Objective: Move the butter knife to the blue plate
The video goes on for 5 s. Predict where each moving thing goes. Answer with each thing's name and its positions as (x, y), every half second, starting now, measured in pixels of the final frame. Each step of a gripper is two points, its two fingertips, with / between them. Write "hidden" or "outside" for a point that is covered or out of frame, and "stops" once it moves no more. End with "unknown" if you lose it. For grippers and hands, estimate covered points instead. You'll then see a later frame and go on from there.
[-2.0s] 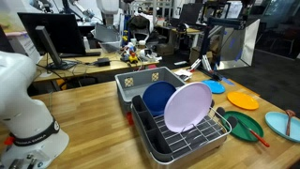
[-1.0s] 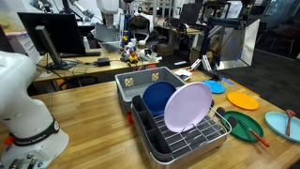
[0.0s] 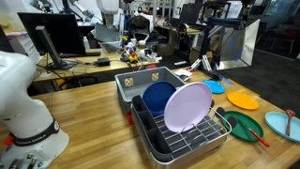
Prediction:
gripper: outside outside outside outside outside outside outside outside (298, 89)/outside (295, 94)/(298, 102) (281, 99)/(284, 108)

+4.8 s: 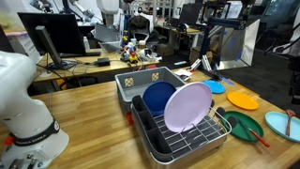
butter knife with red handle: (252, 132) (252, 132) (252, 132) (252, 132) (252, 132) (252, 132) (252, 132) (252, 132) (252, 131) (251, 120) (250, 96)
gripper: (292, 95)/(296, 103) (266, 105)/(266, 114) (264, 118)/(262, 127) (260, 125)/(258, 133) (257, 128)/(254, 136) (258, 131)/(255, 138) (255, 131)/(252, 138) (255, 134)/(253, 138) (255, 135)/(254, 136) (254, 129)/(254, 130) (249, 102)/(248, 103)

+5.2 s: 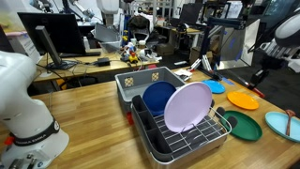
butter knife with red handle: (249, 87) (246, 74) (243, 65) (243, 66) (243, 66) (241, 65) (235, 66) (228, 68) (225, 71) (223, 73) (219, 77)
gripper: (251, 89)/(250, 89) (253, 69)/(251, 70) (246, 67)/(245, 69) (247, 67)/(245, 68) (247, 67)/(245, 68) (246, 67)/(245, 68) (238, 67)/(236, 69) (232, 69)/(231, 70) (232, 69)/(231, 70) (228, 72)/(227, 74) (223, 79)/(222, 80)

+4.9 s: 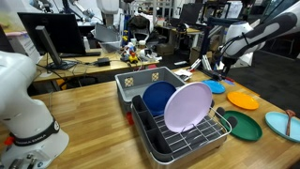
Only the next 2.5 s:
butter knife with red handle: (220, 77) (216, 79) (215, 82) (216, 83) (216, 85) (217, 86)
gripper: (224, 78)/(223, 79) (221, 80)/(220, 81) (220, 83)/(220, 85) (221, 86)/(220, 87) (222, 85)/(221, 87) (222, 82)/(221, 87)

